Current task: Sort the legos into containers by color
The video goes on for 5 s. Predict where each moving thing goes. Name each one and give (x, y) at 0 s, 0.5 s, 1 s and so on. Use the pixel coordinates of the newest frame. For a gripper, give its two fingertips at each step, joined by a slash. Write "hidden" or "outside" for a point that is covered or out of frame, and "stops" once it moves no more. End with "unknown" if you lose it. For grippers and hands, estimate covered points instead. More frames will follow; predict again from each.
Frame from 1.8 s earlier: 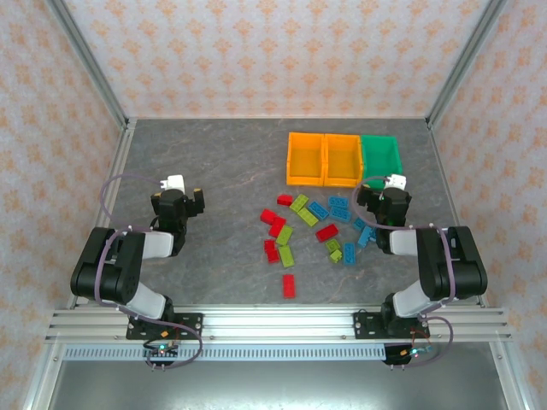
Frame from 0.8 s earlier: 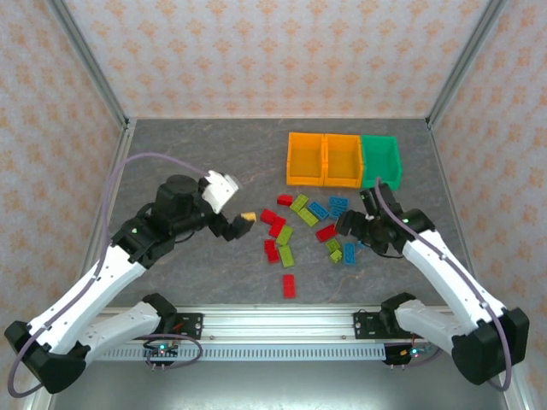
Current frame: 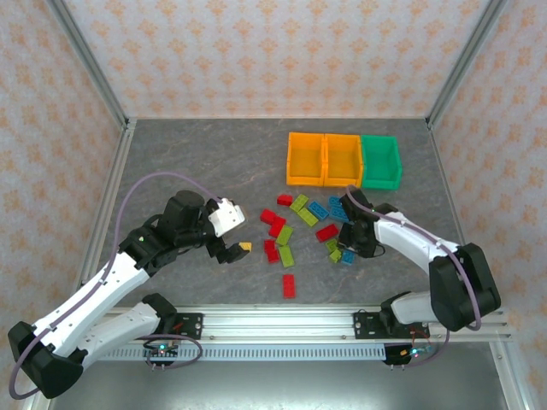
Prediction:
long blue brick: (349, 253) (359, 223) (371, 176) (381, 160) stops
blue brick: hidden (377, 232) (377, 232) (377, 232) (377, 232) (375, 232) (381, 220) (378, 193) (375, 173) stops
small blue brick: hidden (359, 225) (359, 225) (359, 225) (359, 225) (358, 217) (361, 208) (361, 208) (361, 208) hidden hidden
robot's left gripper: (235, 212)/(249, 243) (233, 210)/(249, 240) (231, 210)/(248, 241) (231, 209)/(248, 240) (230, 209)/(248, 240) (230, 208)/(247, 239) (228, 208)/(247, 238) (226, 206)/(245, 235) (218, 202)/(242, 227) (228, 205)/(257, 201) (250, 218)/(275, 210)
robot's right gripper: (344, 246)/(356, 250) (350, 227)/(357, 230) (378, 156)/(384, 160) (374, 145)/(388, 150) (381, 194)/(397, 204) (370, 225)/(383, 234) (383, 212)/(389, 217) (382, 147)/(390, 149) (378, 150)/(394, 155) (324, 217)/(344, 225) (316, 233)/(338, 243)

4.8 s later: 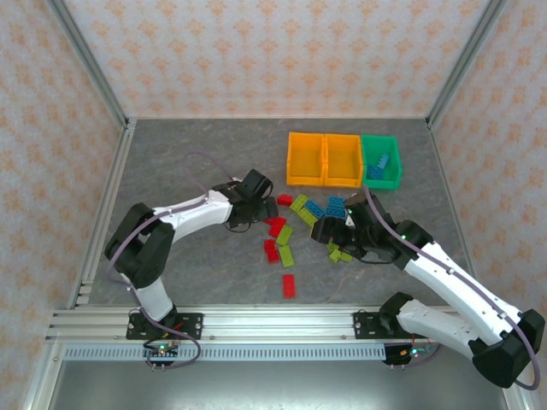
small red brick: (268, 216) (268, 217) (272, 210) (283, 193) (294, 176) (299, 168) stops
long green brick: (285, 255) (285, 255) (285, 255) (285, 255) (285, 255) hidden hidden hidden hidden hidden (339, 162)
robot's left gripper: (243, 218)/(270, 211) (257, 220)/(274, 215) (260, 216)/(272, 213) (291, 141)/(304, 139) (300, 145)/(317, 146) (273, 139)/(295, 143) (209, 199)/(232, 221) (216, 215)/(236, 247) (216, 211)/(236, 242) (216, 210)/(237, 240) (218, 204)/(244, 227)
robot's right gripper: (315, 233)/(336, 242) (317, 234)/(339, 243) (318, 233)/(340, 243) (329, 229)/(351, 242) (337, 229)/(359, 243) (324, 234)/(347, 244) (282, 258)/(301, 255) (281, 263)/(295, 259) (298, 235)/(306, 234) (339, 157)/(346, 159) (337, 152)/(353, 156)

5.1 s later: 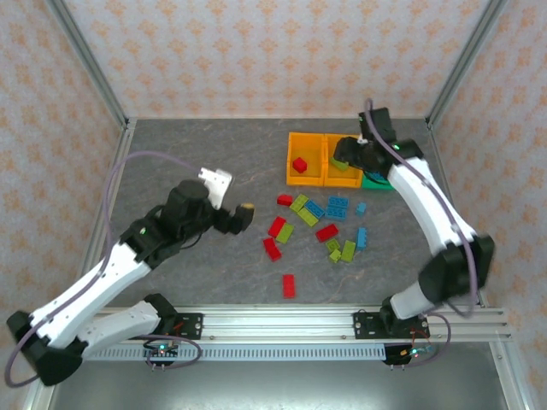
red brick: (285, 200) (285, 200) hidden hidden hidden (308, 158) (301, 155) stops
robot's left gripper: (221, 192)/(250, 207) (264, 196)/(292, 194) (269, 198)/(291, 197) (269, 200)/(281, 199) (290, 151)/(303, 150) (296, 141)/(316, 142) (266, 136)/(289, 141) (218, 190)/(244, 216) (218, 198)/(241, 227) stops
robot's right gripper: (340, 153)/(357, 158) (339, 221)/(360, 227) (339, 220)/(360, 227) (339, 219)/(360, 227) (342, 216)/(363, 225) (349, 217)/(369, 226) (326, 215)/(347, 222) (292, 227)/(313, 235) (286, 229)/(304, 236) (285, 230)/(290, 232) (302, 233)/(304, 234)

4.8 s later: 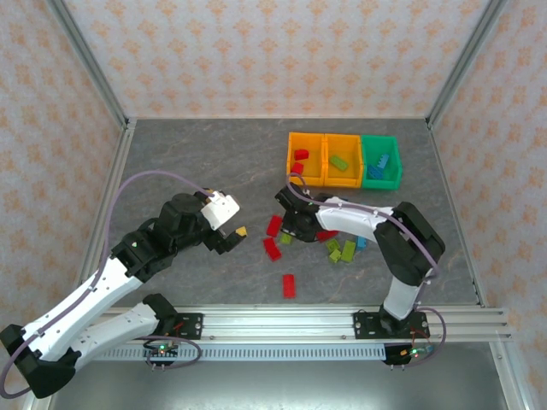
long blue brick: (362, 237) (362, 237) (362, 237) (362, 237) (362, 237) (362, 237) (362, 237) (362, 239) hidden (375, 162) (373, 161)
long green brick: (287, 234) (302, 235) (322, 190) (335, 153) (346, 167) stops
robot's left gripper: (219, 198)/(242, 227) (220, 198)/(243, 227) (218, 197)/(241, 225) (215, 196)/(239, 223) (218, 197)/(241, 225) (220, 198)/(243, 226) (223, 200)/(245, 228) (237, 214)/(251, 247) (236, 212)/(250, 245) (225, 204)/(243, 235) (220, 202)/(242, 227)
robot's right gripper: (292, 230)/(295, 232) (309, 231)/(309, 231) (343, 163)/(343, 163) (341, 145)/(350, 148) (360, 152)/(361, 152) (365, 193)/(376, 200) (357, 236)/(373, 246) (360, 240)/(365, 243) (382, 170)/(386, 173) (376, 151)/(386, 154) (373, 165)/(387, 172)

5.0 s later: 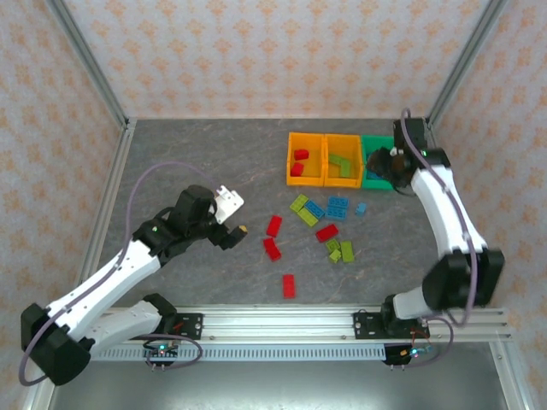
long red brick: (274, 225) (274, 225) (274, 226) (278, 220) hidden hidden hidden (302, 159) (302, 159) hidden hidden
robot's left gripper: (220, 201)/(242, 227) (240, 203)/(266, 208) (267, 220)/(284, 226) (276, 215)/(284, 217) (311, 146)/(319, 148) (304, 143)/(319, 147) (294, 141)/(311, 146) (248, 178)/(271, 201) (234, 194)/(254, 226) stops
robot's right gripper: (372, 166)/(387, 173) (329, 236)/(349, 247) (336, 246)/(359, 259) (347, 224)/(372, 241) (359, 211)/(387, 229) (359, 210)/(390, 224) (337, 215)/(368, 225) (302, 202)/(326, 209) (286, 197)/(303, 203) (277, 192)/(295, 198) (275, 195)/(297, 200)

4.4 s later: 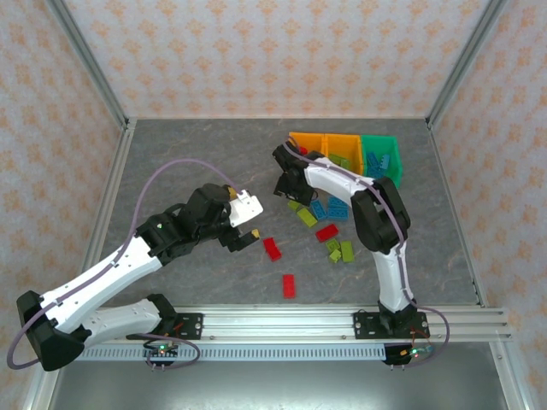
long green brick: (297, 201) (291, 200) (285, 199) (283, 203) (319, 157) (346, 151) stops
robot's left gripper: (237, 197)/(255, 229) (237, 197)/(254, 229) (237, 197)/(254, 229) (238, 199)/(254, 231) (239, 200)/(254, 233) (237, 202)/(251, 235) (221, 182)/(251, 195) (247, 241)/(275, 234) (258, 246)/(277, 241) (266, 239)/(275, 237) (296, 151)/(304, 150)
robot's right gripper: (282, 195)/(300, 201) (271, 196)/(291, 199) (270, 191)/(292, 200) (280, 202)/(287, 204) (320, 157)/(328, 159) (340, 145)/(356, 147) (342, 159)/(364, 164) (332, 200)/(359, 211) (330, 202)/(357, 214) (324, 206)/(349, 218) (334, 209)/(359, 222)

